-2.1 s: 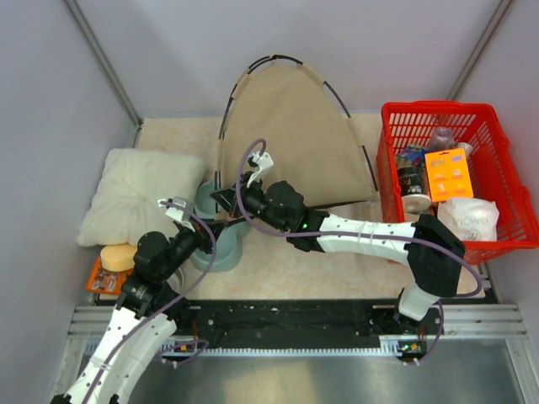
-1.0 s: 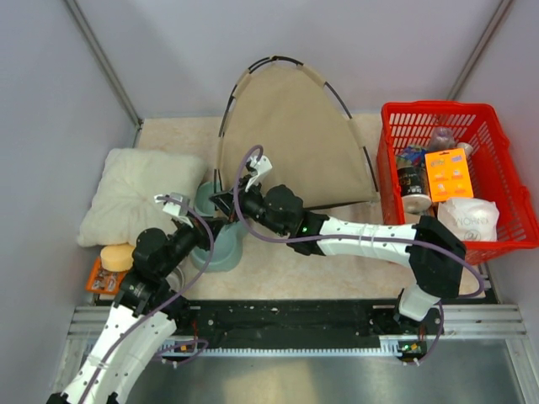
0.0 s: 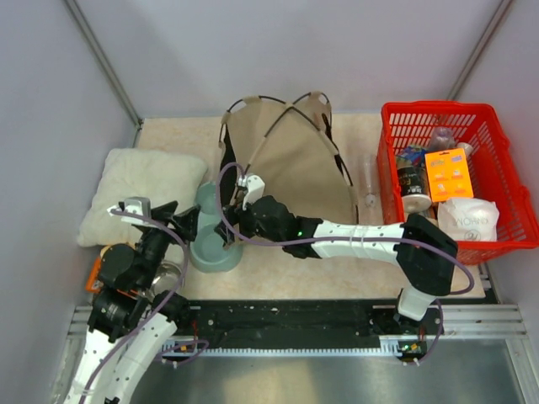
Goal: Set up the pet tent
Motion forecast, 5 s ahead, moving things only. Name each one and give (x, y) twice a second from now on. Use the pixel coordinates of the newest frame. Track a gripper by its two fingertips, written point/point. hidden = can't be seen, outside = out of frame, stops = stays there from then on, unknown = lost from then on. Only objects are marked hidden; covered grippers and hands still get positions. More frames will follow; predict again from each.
beige pet tent: (286, 167) (288, 169) (288, 170) (289, 167) (291, 163) (284, 159) (271, 155) (257, 150) (258, 150) (260, 150) (268, 150)
robot's left gripper: (177, 201)/(198, 204) (189, 187)/(220, 192) (222, 189)/(244, 198) (218, 188)/(241, 194) (212, 184)/(236, 191) (192, 166)/(217, 170) (193, 177)/(218, 179) (211, 174)/(235, 179) (221, 170)/(243, 175) (224, 199)/(244, 202) (206, 188)/(228, 190)
robot's right gripper: (216, 228)/(235, 218) (259, 203)/(285, 192) (316, 147)/(347, 140) (324, 148)/(336, 141) (321, 144)/(321, 144) (307, 120)/(307, 120) (258, 117)/(258, 117) (255, 115)/(282, 114) (318, 98)/(345, 84) (304, 115)/(311, 106) (307, 112)/(307, 112)

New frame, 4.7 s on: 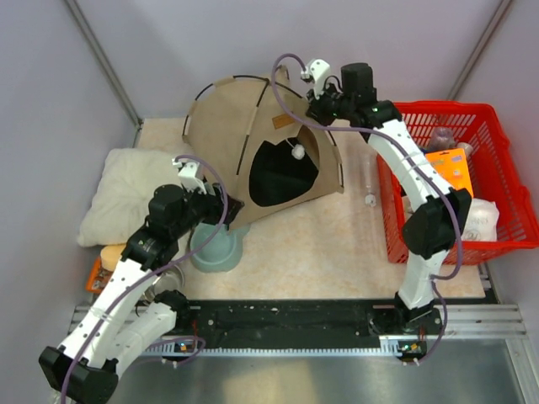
beige pet tent: (260, 150) (275, 151) (290, 152) (296, 152) stops
white fluffy cushion: (141, 202) (141, 202) (141, 202) (141, 202) (141, 202) (154, 183) (170, 174) (190, 191) (226, 218) (255, 214) (281, 209)
robot's left gripper: (223, 200)/(242, 202) (190, 178)/(214, 179) (181, 190)/(206, 188) (158, 207)/(187, 198) (156, 196)/(184, 189) (173, 183)/(173, 183) (159, 142)/(159, 142) (182, 172)/(182, 172) (221, 200)/(221, 200) (258, 196)/(259, 196) (281, 193)/(281, 193)
robot's right gripper: (306, 113)/(306, 113) (315, 110)/(316, 109) (318, 126)/(340, 112) (313, 106)/(345, 91) (310, 117)/(341, 104) (313, 125)/(343, 111) (314, 129)/(343, 117) (323, 126)/(354, 122) (332, 124)/(362, 126) (345, 129)/(376, 135) (340, 142)/(368, 144)

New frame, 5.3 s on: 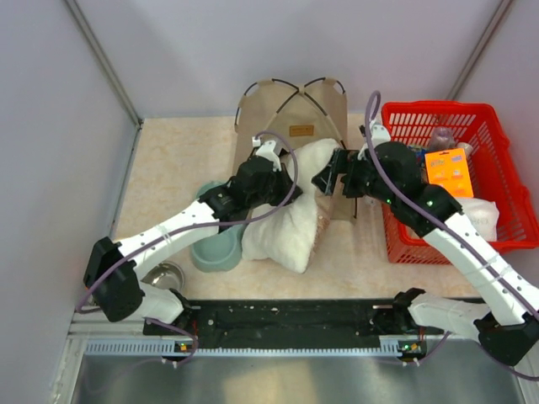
beige pet tent: (293, 153) (290, 151) (288, 150) (283, 147) (280, 145) (281, 144) (285, 145) (290, 145) (286, 140) stops
white fluffy cushion: (292, 210) (292, 207) (288, 204) (284, 199) (280, 195) (282, 196) (284, 200) (285, 205) (294, 199) (300, 193) (297, 189)
teal double pet bowl: (217, 228) (217, 228) (217, 228) (218, 228) (220, 229) (221, 229) (221, 229) (223, 230) (228, 231) stops
robot's left gripper: (299, 191)/(299, 191) (278, 188)/(295, 191) (230, 170)/(251, 173) (245, 180)/(246, 180) (248, 179)/(248, 180) (247, 177)/(248, 177) (246, 175)/(247, 175) (250, 175)/(251, 175) stops
robot's right gripper: (314, 179)/(339, 179) (308, 178)/(323, 178) (301, 178)/(317, 175) (287, 183)/(300, 176) (285, 167)/(296, 164) (281, 163)/(300, 159) (289, 165)/(317, 159) (273, 170)/(294, 166) (285, 169)/(314, 166) (308, 159)/(340, 155) (304, 174)/(321, 167)

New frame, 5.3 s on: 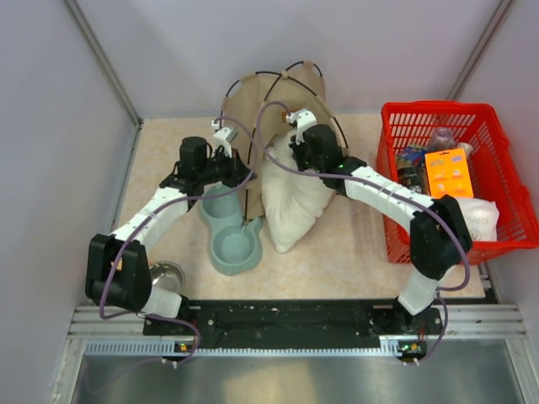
white fluffy cushion: (296, 187) (301, 189) (312, 190) (308, 191) (305, 189) (303, 176) (298, 172) (300, 171) (297, 170) stops
robot's right gripper: (294, 156)/(294, 156) (288, 151)/(315, 142) (305, 147)/(336, 139) (301, 202)/(328, 189) (312, 199)/(312, 199) (307, 162)/(307, 162) (296, 155)/(297, 155) (296, 148)/(320, 146) (289, 180)/(313, 173) (290, 160)/(290, 160) (288, 172)/(291, 171)

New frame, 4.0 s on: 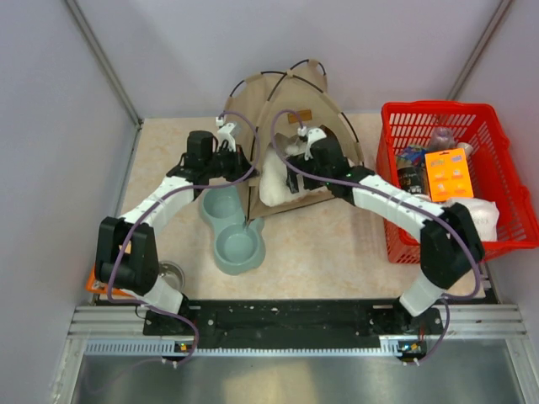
beige pet tent: (288, 136) (288, 136) (289, 136) (288, 138) (287, 140) (285, 140) (281, 138) (277, 137) (273, 136) stops
white fluffy cushion: (296, 170) (295, 168) (294, 167) (299, 167) (300, 169) (298, 169) (292, 167) (281, 165) (274, 164) stops
teal double pet bowl: (232, 231) (232, 231) (232, 231) (232, 231) (232, 231) (230, 229) (219, 225) (202, 218) (183, 217) (176, 220) (175, 221)
robot's left gripper: (258, 173)/(259, 173) (259, 173)/(259, 173) (259, 171)/(259, 171) (249, 172)/(260, 171) (213, 206)/(229, 199) (208, 248)/(221, 242) (205, 244)/(207, 244) (182, 229)/(186, 229) (163, 229)/(168, 229) (143, 225)/(162, 221) (154, 197)/(175, 190)
robot's right gripper: (289, 182)/(312, 174) (290, 159)/(290, 159) (287, 173)/(292, 172) (288, 162)/(312, 159) (315, 182)/(341, 181) (325, 192)/(353, 193) (339, 191)/(363, 193) (349, 186)/(370, 189) (336, 173)/(360, 176) (349, 160)/(373, 163) (348, 164)/(372, 162)

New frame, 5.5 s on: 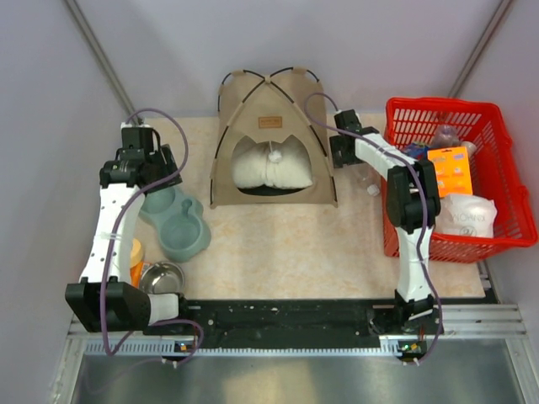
clear plastic bottle: (360, 169) (360, 168) (356, 135) (293, 145) (259, 174) (247, 185) (198, 187) (172, 190) (173, 190) (174, 192) (174, 195)
robot's left gripper: (154, 188)/(176, 181) (157, 186)/(179, 179) (163, 179)/(185, 172) (210, 147)/(222, 145) (237, 152)/(250, 154) (235, 163)/(250, 165) (169, 177)/(193, 169) (150, 187)/(173, 176) (154, 173)/(176, 163) (160, 177)/(181, 167) (161, 179)/(182, 170)
robot's right gripper: (344, 166)/(367, 162) (347, 164)/(361, 162) (347, 122)/(363, 123) (286, 137)/(296, 130) (246, 176)/(252, 166) (241, 189)/(249, 175) (246, 181)/(265, 165) (253, 183)/(274, 168) (258, 178)/(279, 164) stops

